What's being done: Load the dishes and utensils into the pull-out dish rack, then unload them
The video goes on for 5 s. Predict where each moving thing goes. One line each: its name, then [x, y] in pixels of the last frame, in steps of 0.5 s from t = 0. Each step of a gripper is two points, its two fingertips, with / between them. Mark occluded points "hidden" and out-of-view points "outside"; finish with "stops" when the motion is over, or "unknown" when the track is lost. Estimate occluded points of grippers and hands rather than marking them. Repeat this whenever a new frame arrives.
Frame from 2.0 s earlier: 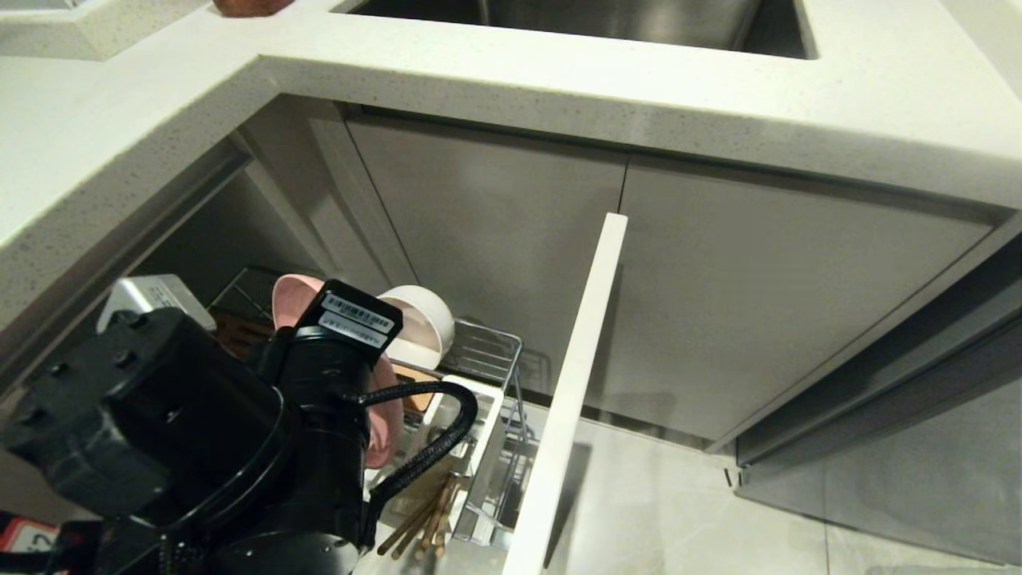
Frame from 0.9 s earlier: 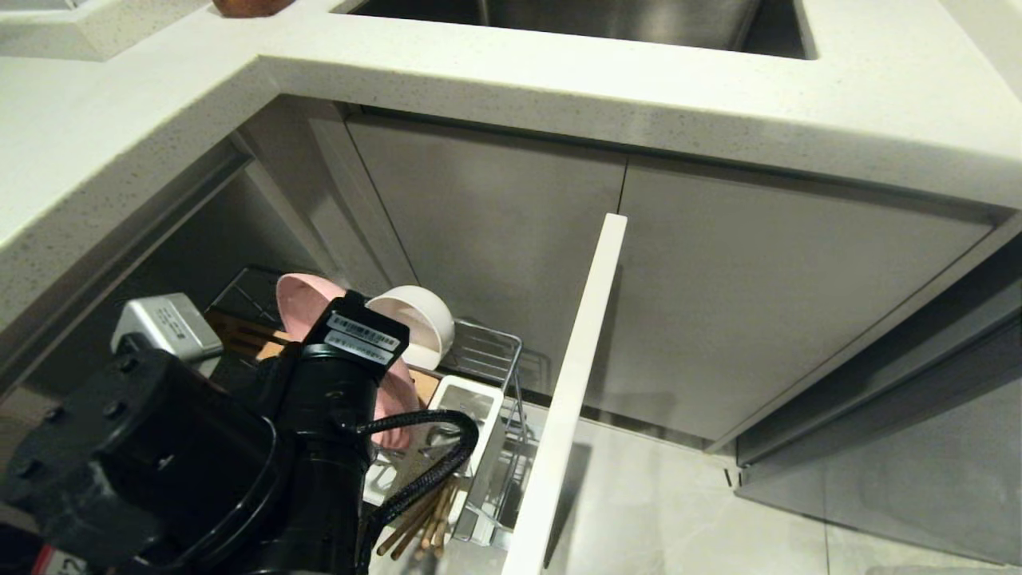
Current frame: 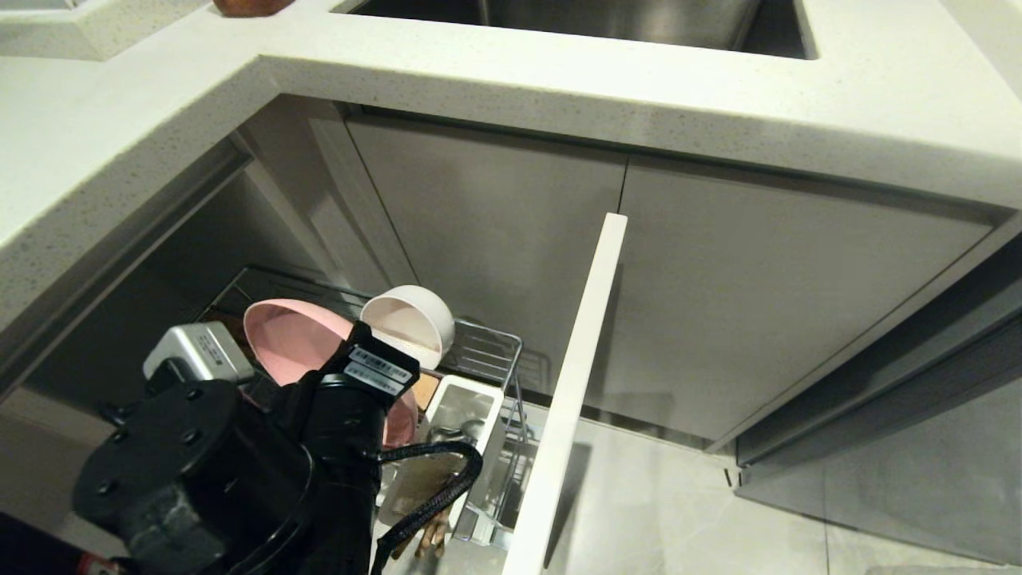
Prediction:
pink plate: [331, 375] [326, 384] [326, 387] [326, 388] [327, 387] [325, 393] stops
black robot gripper: [355, 356]/[343, 366] [355, 370]/[343, 379] [358, 374]/[347, 383] [361, 377]/[350, 386] [362, 377]/[351, 387] [361, 385]/[350, 395] [361, 392]/[350, 402] [363, 395]/[352, 405] [367, 395]/[354, 406] [372, 393]/[356, 407] [381, 381]/[349, 406]

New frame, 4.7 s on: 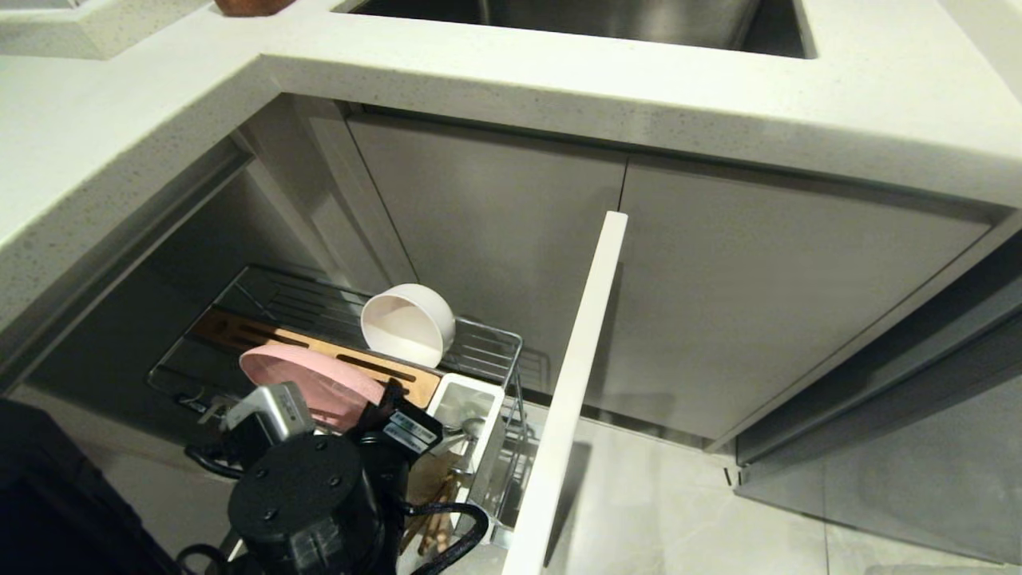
black robot gripper: [374, 393]/[356, 407] [385, 375]/[346, 405] [396, 356]/[336, 403] [401, 343]/[320, 403] [372, 347]/[279, 412] [333, 340]/[236, 411] [289, 336]/[187, 406] [253, 278]/[145, 347] [182, 139]/[67, 216] outside outside

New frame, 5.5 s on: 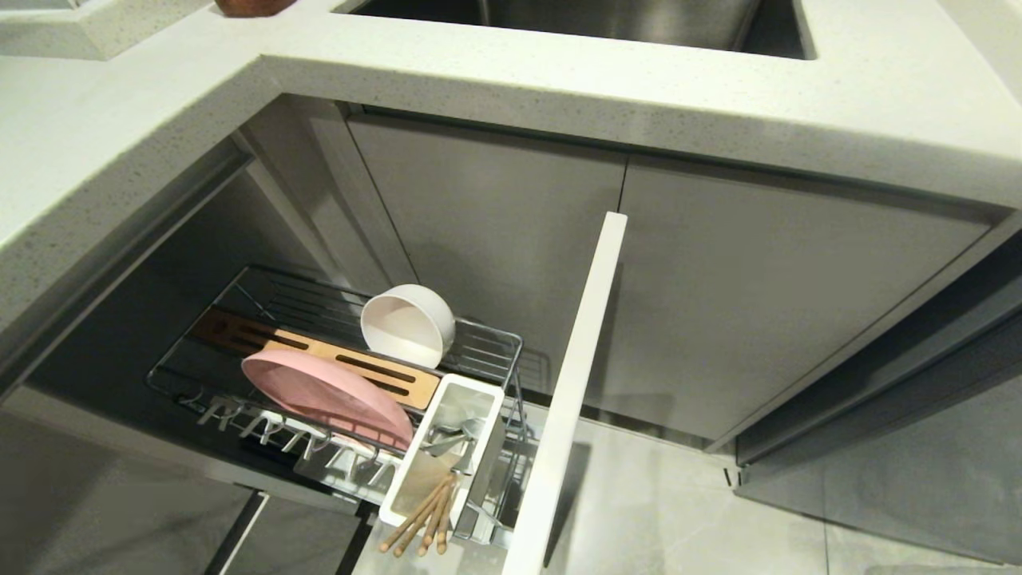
black robot gripper: outside outside outside outside outside outside outside outside [103, 139]/[100, 152] [216, 213]/[209, 224] [273, 282]/[259, 293]

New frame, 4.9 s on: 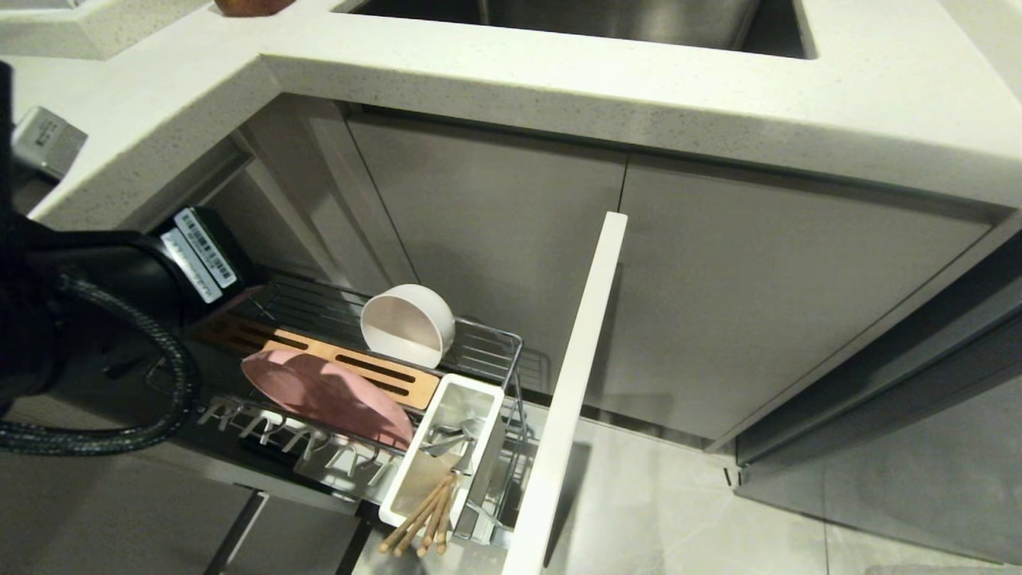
pink plate: [327, 402] [327, 402] [327, 402] [327, 402] [327, 402] [327, 402] [327, 402] [327, 402] [317, 405] [301, 395] [285, 375]
black robot gripper: [270, 275]/[259, 284] [282, 301]/[261, 317] [295, 327]/[264, 350] [309, 350]/[268, 379] [327, 364]/[276, 399] [345, 370]/[291, 410] [349, 369]/[297, 412] [337, 380]/[307, 408] [321, 394]/[311, 403] [308, 380]/[299, 389] [297, 350]/[287, 360]

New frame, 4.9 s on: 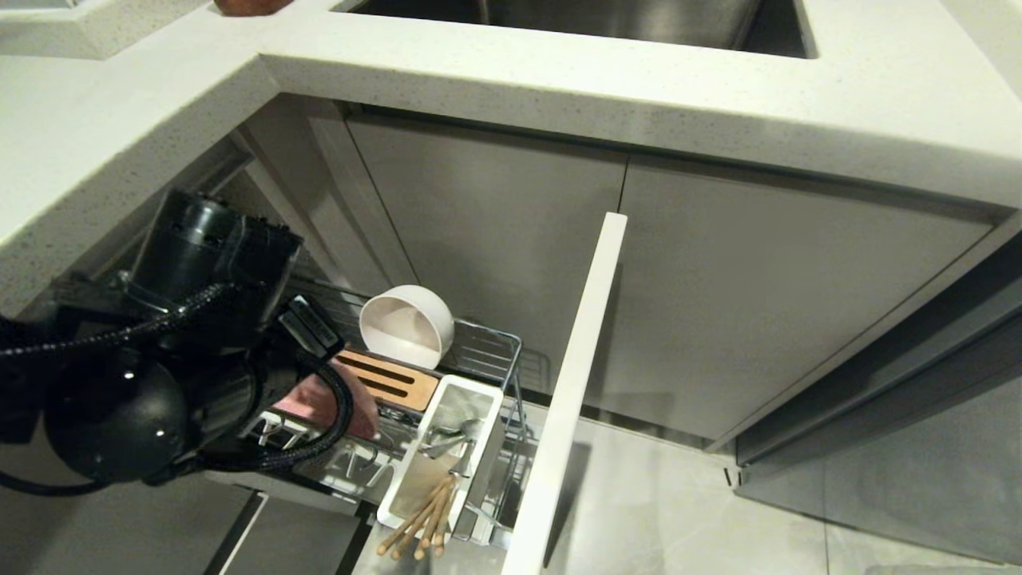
pink plate: [292, 383] [269, 354] [285, 339] [283, 241] [250, 112] [187, 71] [115, 63] [45, 59] [5, 101] [0, 128] hidden
black robot gripper: [302, 361]/[292, 371] [287, 322]/[276, 331] [304, 305]/[292, 314] [303, 207]/[291, 217] [269, 73]/[257, 83] [207, 35]/[194, 44] [136, 32]/[124, 41] [67, 32]/[55, 42] [26, 79]/[16, 88] [2, 119]/[0, 129] [0, 160]/[0, 169]

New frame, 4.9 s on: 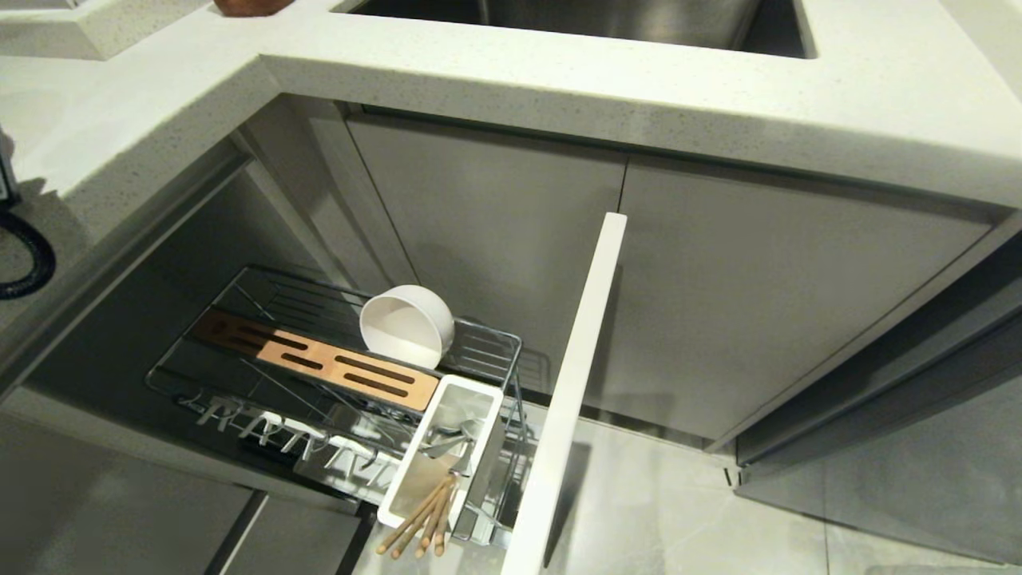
black robot gripper: [0, 160]/[0, 169] outside outside outside outside outside outside outside outside [117, 109]/[110, 120] [246, 209]/[236, 220]

